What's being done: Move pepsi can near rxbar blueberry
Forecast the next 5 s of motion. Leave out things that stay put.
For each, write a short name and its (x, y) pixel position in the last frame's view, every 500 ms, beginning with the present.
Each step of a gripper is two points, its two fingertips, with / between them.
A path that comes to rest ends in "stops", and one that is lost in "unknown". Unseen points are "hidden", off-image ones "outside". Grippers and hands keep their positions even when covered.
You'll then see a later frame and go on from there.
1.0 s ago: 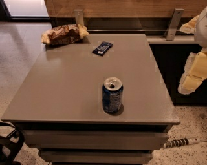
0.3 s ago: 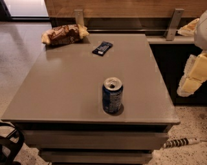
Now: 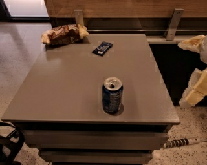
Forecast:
blue pepsi can: (113, 95) (113, 95) (113, 95) (113, 95) (113, 95) (113, 95) (113, 95) (113, 95) (113, 95) (112, 95) (113, 88)
robot gripper: (179, 45)/(182, 105) (170, 53)/(173, 112) (156, 59)/(154, 114) (142, 63)/(135, 115) (133, 67)/(124, 117) (127, 69)/(116, 118) (121, 72)/(110, 116) (116, 75)/(105, 113) (110, 82)/(102, 103) (109, 82)/(102, 101) (110, 76)/(103, 93)

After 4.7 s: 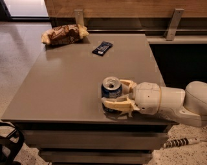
blue pepsi can: (112, 95) (113, 85) (117, 68) (122, 51) (125, 42) (129, 40) (129, 40) (126, 44) (124, 46) (123, 46) (121, 46)
robot gripper: (109, 82)/(102, 100) (110, 73)/(104, 89) (115, 57)/(109, 72) (119, 41)/(114, 54) (123, 33)/(117, 44) (127, 32)/(122, 42) (127, 32)/(122, 42) (125, 36)/(120, 45) (123, 38)/(118, 47) (122, 38)/(116, 47) (120, 39)/(114, 49)

